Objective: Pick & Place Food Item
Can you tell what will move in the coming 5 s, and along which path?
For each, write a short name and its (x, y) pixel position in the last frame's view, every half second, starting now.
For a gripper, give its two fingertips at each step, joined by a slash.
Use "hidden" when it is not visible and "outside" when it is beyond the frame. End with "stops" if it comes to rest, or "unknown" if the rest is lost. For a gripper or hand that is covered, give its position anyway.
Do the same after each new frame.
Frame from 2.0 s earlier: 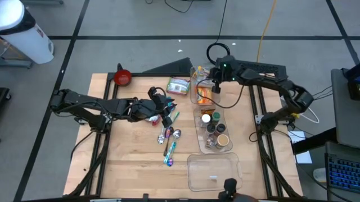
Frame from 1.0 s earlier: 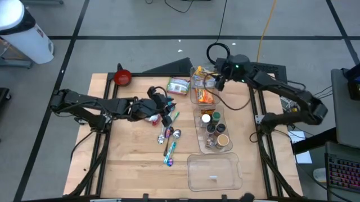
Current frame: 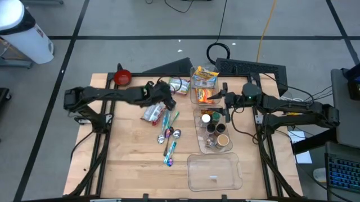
red and white snack bag: (154, 113) (152, 113) (151, 113) (150, 111) (164, 111) (178, 126) (183, 134) (184, 132) (185, 130) (193, 108) (202, 93)
robot's left gripper: (164, 90)/(171, 95) (158, 107)/(164, 114) (155, 108)/(159, 112) (155, 106)/(155, 107) (166, 104)/(166, 104) (183, 127)/(183, 128) (184, 134)/(184, 134) (184, 133)/(184, 133) (185, 131)/(184, 132) (172, 118)/(172, 119) (175, 114)/(175, 115)
robot's right gripper: (208, 108)/(207, 99) (208, 109)/(207, 100) (208, 108)/(207, 99) (208, 108)/(207, 99) (207, 108)/(207, 99) (203, 114)/(201, 105) (193, 129)/(190, 120) (192, 135)/(189, 128) (192, 131)/(192, 130) (202, 104)/(202, 104) (211, 87)/(211, 87)

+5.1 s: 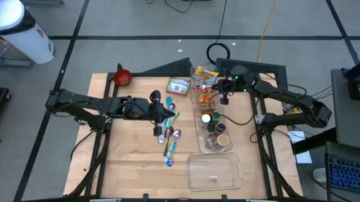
green and pink snack bag: (178, 86) (178, 86) (178, 86) (178, 86) (178, 86) (178, 86) (178, 86) (177, 86) (174, 85) (175, 86) (183, 109)
robot's left gripper: (175, 113)/(175, 115) (175, 114)/(175, 115) (175, 114)/(175, 115) (176, 115)/(176, 116) (176, 94)/(176, 94) (169, 80)/(172, 83) (166, 84)/(172, 87) (168, 88)/(170, 89) (165, 85)/(165, 85) (169, 82)/(169, 82) (178, 105)/(178, 105)
robot's right gripper: (211, 88)/(211, 88) (213, 97)/(213, 96) (213, 99)/(213, 95) (211, 93)/(212, 90) (209, 95)/(210, 93) (209, 96)/(210, 94) (209, 96)/(210, 94) (209, 96)/(210, 94) (209, 96)/(210, 94) (209, 95)/(209, 93) (206, 103)/(205, 98)

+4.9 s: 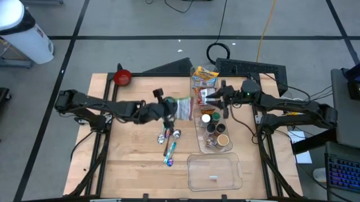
green and pink snack bag: (183, 108) (183, 112) (183, 113) (184, 113) (196, 103) (207, 93) (208, 91) (206, 90) (204, 88) stops
robot's left gripper: (178, 102)/(178, 102) (179, 107)/(179, 107) (179, 107)/(179, 107) (180, 109)/(180, 110) (178, 106)/(180, 117) (177, 101)/(180, 113) (177, 101)/(181, 112) (177, 101)/(180, 113) (177, 101)/(180, 113) (174, 103)/(178, 113) (167, 109)/(173, 116)
robot's right gripper: (206, 101)/(206, 97) (199, 112)/(197, 103) (191, 108)/(190, 102) (191, 105)/(191, 105) (200, 96)/(200, 96) (217, 82)/(217, 82) (211, 84)/(211, 84) (206, 91)/(206, 91) (207, 92)/(208, 88) (211, 96)/(211, 87) (218, 106)/(216, 96)

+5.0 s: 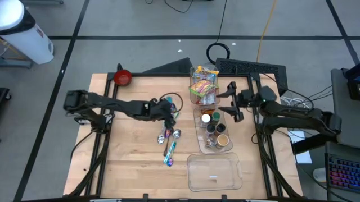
teal plastic spoon: (167, 112) (167, 111) (166, 109) (165, 109) (164, 109) (165, 109) (170, 109) (175, 108) (184, 122) (189, 141) (191, 141)
robot's left gripper: (167, 109)/(173, 116) (168, 113)/(174, 118) (166, 109)/(173, 114) (166, 108)/(173, 113) (158, 105)/(166, 109) (161, 107)/(166, 110) (163, 106)/(164, 106) (170, 102)/(171, 103) (184, 126)/(184, 127) (188, 143)/(188, 144) (190, 139)/(190, 140)
robot's right gripper: (218, 106)/(216, 96) (215, 104)/(215, 94) (215, 105)/(215, 94) (215, 105)/(215, 94) (215, 105)/(214, 95) (215, 105)/(215, 95) (215, 105)/(215, 95) (214, 107)/(214, 97) (211, 126)/(210, 115) (198, 144)/(195, 132) (194, 148)/(191, 137)

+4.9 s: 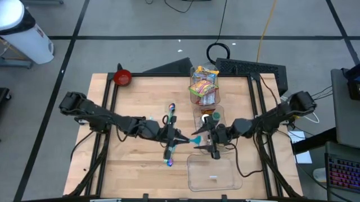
teal plastic spoon: (191, 140) (193, 142) (197, 147) (205, 157) (212, 166) (211, 178) stops
robot's left gripper: (190, 140)/(190, 141) (189, 142)/(189, 143) (188, 137)/(187, 140) (186, 129)/(186, 139) (185, 129)/(186, 139) (184, 129)/(185, 139) (169, 111)/(175, 117) (165, 108)/(171, 113) (165, 109)/(171, 113) (166, 110)/(170, 113) (167, 111)/(167, 111)
robot's right gripper: (194, 147)/(191, 135) (196, 148)/(196, 146) (206, 160)/(206, 159) (221, 179)/(221, 179) (218, 172)/(216, 168) (218, 174)/(213, 166) (217, 171)/(212, 162) (206, 138)/(204, 129) stops

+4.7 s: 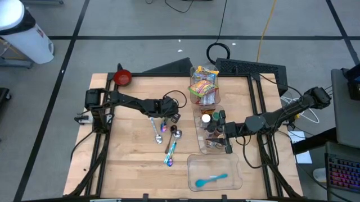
iridescent spoon: (168, 115) (171, 115) (174, 115) (175, 116) (170, 118) (150, 117) (168, 127) (181, 132) (189, 135) (194, 139) (209, 155)
robot's left gripper: (167, 111)/(168, 112) (167, 109)/(167, 110) (174, 108)/(174, 109) (179, 119)/(179, 119) (173, 120)/(173, 120) (152, 117)/(151, 117) (169, 129)/(169, 129) (189, 139)/(189, 139) (190, 138)/(190, 138) (190, 133)/(190, 136) (183, 127)/(182, 138)
robot's right gripper: (205, 139)/(204, 130) (205, 139)/(204, 130) (205, 139)/(204, 130) (207, 138)/(206, 129) (214, 135)/(213, 127) (207, 128)/(207, 119) (192, 135)/(191, 126) (192, 139)/(189, 127) (191, 136)/(190, 131) (191, 135)/(191, 135) (205, 152)/(205, 152)

